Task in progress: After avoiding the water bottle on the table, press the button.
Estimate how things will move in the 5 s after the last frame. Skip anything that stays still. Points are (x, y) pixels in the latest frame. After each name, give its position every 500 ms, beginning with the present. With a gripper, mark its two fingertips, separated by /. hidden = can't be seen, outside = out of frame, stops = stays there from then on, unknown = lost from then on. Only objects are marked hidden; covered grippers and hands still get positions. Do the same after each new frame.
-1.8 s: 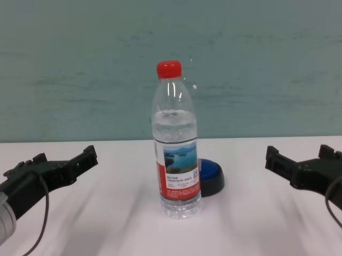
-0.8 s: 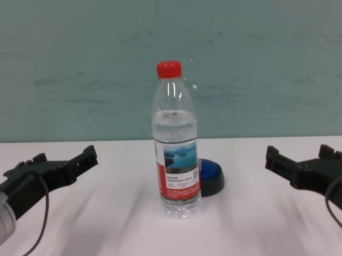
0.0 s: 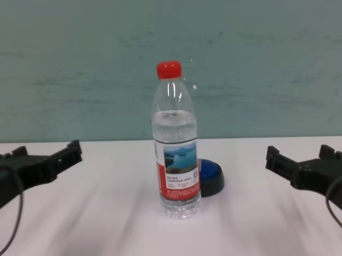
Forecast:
robot's left gripper: (6, 137)/(60, 144) outside/(48, 148) (37, 138)/(93, 162) (75, 142)/(123, 171) (94, 131)/(138, 160) (110, 122)/(154, 149) (116, 121)/(160, 146) (117, 120)/(161, 145) (101, 114)/(148, 141) (48, 105)/(99, 135) (5, 90)/(56, 123)

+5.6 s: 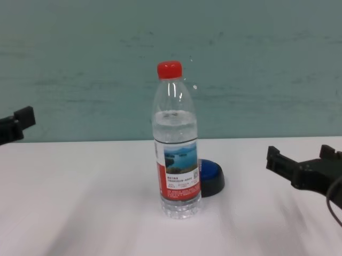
robot's left gripper: outside/(26, 103) outside/(32, 99) (22, 65)/(60, 90) (53, 59)/(88, 81) (70, 71)/(103, 91) (86, 90)/(117, 109) (100, 93)/(129, 112) (115, 91)/(143, 112) (125, 93)/(151, 114) (124, 100)/(150, 122) (124, 108)/(150, 129)

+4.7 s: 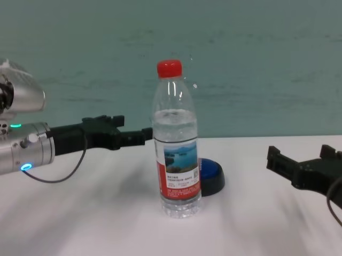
robot's left gripper: (124, 104)/(150, 125) (124, 109)/(150, 130) (128, 105)/(154, 126) (137, 102)/(162, 123) (131, 99)/(157, 120) (93, 94)/(122, 114) (46, 87)/(81, 109) (25, 74)/(67, 96) (42, 68)/(87, 91) (71, 77)/(117, 100) (90, 91)/(137, 114)

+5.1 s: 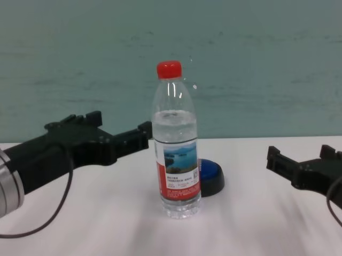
robot's left gripper: (93, 95)/(141, 118) (104, 117)/(152, 139) (106, 135)/(154, 156) (102, 144)/(150, 164) (101, 151)/(149, 169) (101, 157)/(149, 177) stops

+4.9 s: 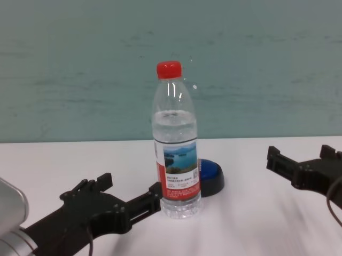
robot's right gripper: (266, 158)/(315, 157) (266, 148)/(315, 146) (258, 121)/(306, 115) (242, 124)/(288, 111) (234, 154)/(275, 135) (237, 181)/(274, 157) (240, 184)/(276, 162) (239, 186)/(275, 164) (238, 186)/(274, 164) (236, 172)/(269, 150) (241, 140)/(271, 121)

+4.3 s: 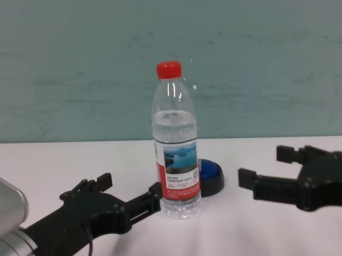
robot's right gripper: (236, 180)/(271, 158) (239, 153)/(269, 132) (242, 123)/(272, 108) (236, 112)/(265, 100) (220, 114)/(248, 103) (205, 117)/(232, 106) (205, 119)/(232, 110) (204, 123)/(230, 114) (202, 130)/(229, 121) (202, 140)/(228, 130) (203, 153)/(229, 142)

